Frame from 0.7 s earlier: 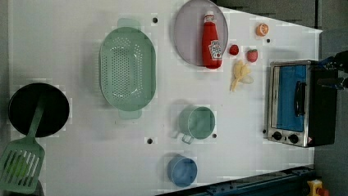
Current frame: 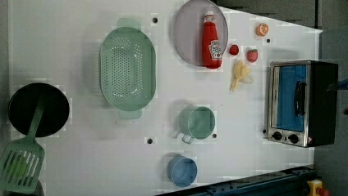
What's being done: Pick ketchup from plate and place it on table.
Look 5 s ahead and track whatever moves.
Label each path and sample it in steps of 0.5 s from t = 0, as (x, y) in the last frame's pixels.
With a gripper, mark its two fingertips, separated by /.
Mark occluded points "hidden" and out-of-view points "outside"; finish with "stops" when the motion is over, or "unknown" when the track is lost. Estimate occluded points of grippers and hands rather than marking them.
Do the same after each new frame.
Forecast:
red ketchup bottle: (212, 43) (212, 43) (212, 43) (212, 43) (212, 42) (213, 41) (232, 42) (281, 48) (300, 73) (269, 94) (241, 99)
black robot gripper: (336, 86)/(344, 112) (271, 77)/(287, 92) (229, 67)/(249, 75) (210, 55)/(227, 60) (203, 49)/(215, 52) (201, 49)/(212, 51) (220, 50)/(230, 52) (268, 56)/(280, 59) (287, 78)/(299, 82) (258, 97)/(269, 101) (235, 101)/(246, 105)

